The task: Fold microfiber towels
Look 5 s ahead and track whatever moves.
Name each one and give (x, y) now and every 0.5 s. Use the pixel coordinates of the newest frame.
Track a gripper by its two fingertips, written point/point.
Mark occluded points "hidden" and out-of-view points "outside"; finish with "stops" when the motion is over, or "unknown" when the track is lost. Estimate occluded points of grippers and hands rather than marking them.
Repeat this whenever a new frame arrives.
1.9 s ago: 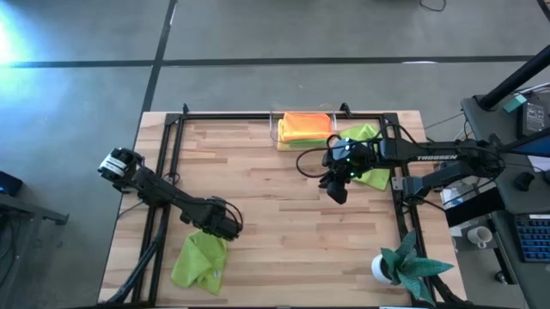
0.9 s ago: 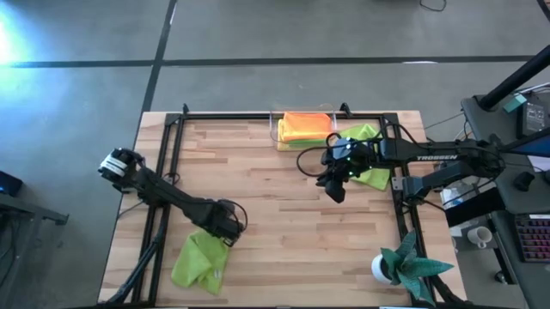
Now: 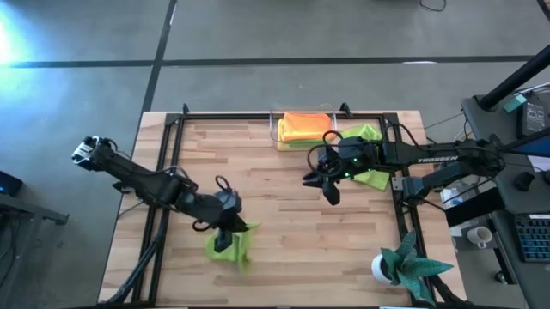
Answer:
green microfiber towel: (231, 245) (254, 223) (258, 223) (260, 222) (260, 225) (259, 227) (259, 226) (267, 222) (277, 218) stops
robot's left gripper: (248, 229)/(248, 229) (260, 201)/(260, 201) (264, 199)/(264, 199) (264, 199)/(264, 199) (264, 204)/(264, 204) (264, 207)/(264, 207) (264, 207)/(264, 207) (260, 207)/(260, 207) (254, 209)/(254, 210) (251, 206)/(251, 207) (250, 204)/(251, 210)
robot's right gripper: (303, 184)/(303, 180) (303, 187)/(303, 181) (301, 191)/(300, 182) (289, 206)/(288, 198) (283, 212)/(283, 206) (279, 207)/(279, 201) (275, 210)/(275, 206) (285, 212)/(285, 212) (294, 210)/(294, 210) stops

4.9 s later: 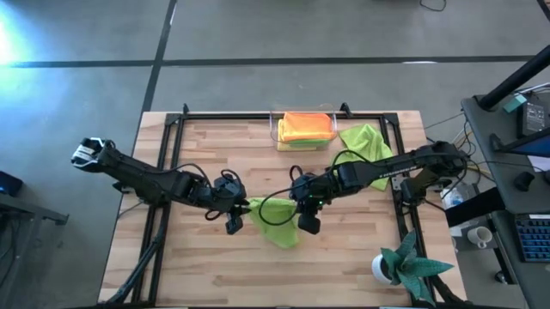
green microfiber towel: (276, 221) (277, 220) (278, 220) (278, 219) (278, 217) (278, 218) (278, 218) (277, 220) (276, 223) (280, 230) (285, 235)
robot's left gripper: (250, 204)/(251, 210) (250, 204)/(251, 210) (265, 202)/(267, 208) (278, 201)/(280, 208) (277, 193)/(280, 199) (268, 189)/(270, 195) (266, 192)/(267, 198) (273, 200)/(275, 206) (281, 206)/(282, 213) (288, 208)/(290, 215) (290, 211)/(290, 211)
robot's right gripper: (296, 212)/(296, 212) (296, 212)/(296, 212) (290, 212)/(290, 212) (287, 206)/(288, 206) (281, 207)/(281, 207) (284, 210)/(284, 210) (284, 217)/(284, 217) (281, 217)/(281, 217) (285, 221)/(285, 221) (290, 232)/(290, 232) (301, 236)/(301, 236)

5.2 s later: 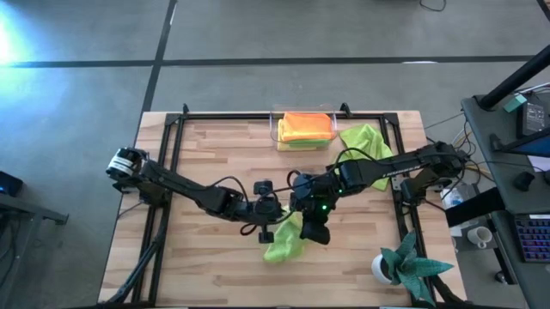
green microfiber towel: (287, 236) (288, 239) (297, 243) (301, 244) (292, 235) (290, 231) (300, 233) (298, 248) (299, 255) (292, 236) (288, 222)
robot's left gripper: (286, 212)/(286, 212) (292, 214)/(292, 214) (292, 210)/(292, 210) (278, 210)/(278, 210) (258, 212)/(258, 212) (258, 214)/(258, 214) (256, 222)/(256, 222) (249, 242)/(249, 242) (249, 257)/(249, 257) (253, 230)/(253, 230) (255, 195)/(255, 195)
robot's right gripper: (302, 238)/(302, 238) (298, 235)/(298, 235) (309, 238)/(309, 238) (316, 243)/(316, 243) (324, 244)/(324, 244) (329, 224)/(329, 224) (335, 237)/(335, 237) (338, 253)/(338, 253) (341, 268)/(341, 268) (335, 221)/(335, 221) (328, 197)/(328, 197)

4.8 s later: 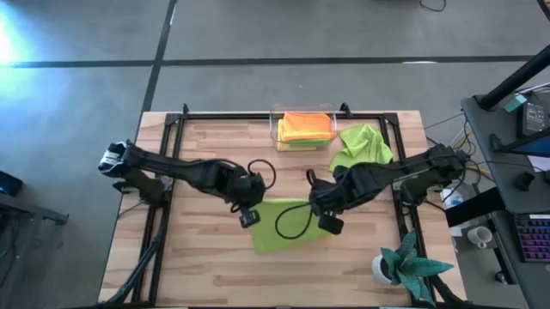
green microfiber towel: (289, 225) (288, 219) (287, 212) (286, 210) (287, 212) (287, 215) stops
robot's left gripper: (255, 202)/(255, 202) (256, 183)/(256, 183) (256, 175)/(256, 175) (257, 193)/(257, 193) (257, 209)/(257, 209) (258, 222)/(258, 222) (261, 229)/(261, 229) (262, 229)/(262, 230) (262, 233)/(263, 239) (258, 220)/(259, 224) (252, 231)/(253, 236)
robot's right gripper: (328, 204)/(328, 204) (320, 181)/(320, 181) (313, 175)/(313, 175) (318, 189)/(318, 189) (320, 205)/(320, 205) (319, 211)/(319, 211) (320, 213)/(320, 212) (319, 215)/(320, 210) (331, 219)/(332, 214) (326, 229)/(328, 224) (323, 231)/(325, 226)

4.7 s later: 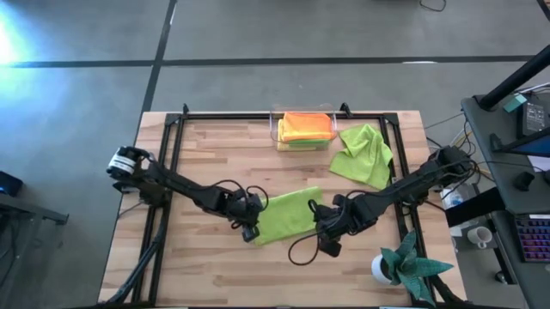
green microfiber towel: (286, 215) (287, 220) (288, 225) (290, 230) (289, 230) (289, 230) (287, 229) (279, 217) stops
robot's left gripper: (256, 218)/(257, 222) (259, 244)/(259, 249) (271, 244)/(271, 248) (267, 219)/(268, 224) (260, 218)/(261, 223) (260, 218)/(261, 223) (259, 218)/(261, 223) (259, 218)/(260, 223) (258, 224)/(259, 229) (243, 213)/(243, 217) (240, 216)/(239, 222)
robot's right gripper: (324, 231)/(326, 226) (323, 231)/(325, 226) (319, 228)/(320, 225) (315, 220)/(316, 219) (319, 215)/(319, 215) (314, 201)/(314, 201) (307, 212)/(307, 212) (289, 193)/(289, 193) (284, 191)/(284, 191) (296, 220)/(296, 220) (292, 243)/(293, 242)

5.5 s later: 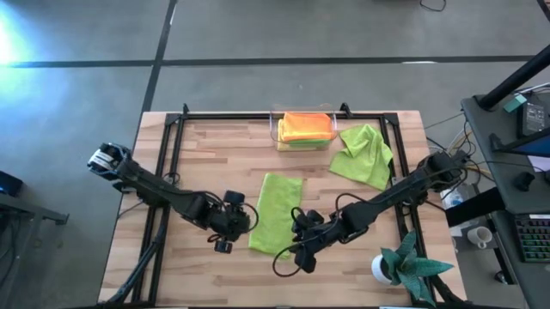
robot's left gripper: (245, 220)/(242, 230) (252, 237)/(248, 247) (255, 244)/(250, 254) (257, 242)/(253, 252) (256, 246)/(256, 246) (260, 256)/(260, 256) (263, 252)/(263, 252) stops
robot's right gripper: (290, 251)/(293, 242) (288, 245)/(291, 234) (287, 246)/(289, 235) (286, 247)/(288, 236) (287, 251)/(289, 239) (289, 255)/(290, 243) (289, 258)/(288, 245) (285, 264)/(284, 252) (285, 268)/(285, 257) (290, 263)/(290, 257) (291, 260)/(291, 260)

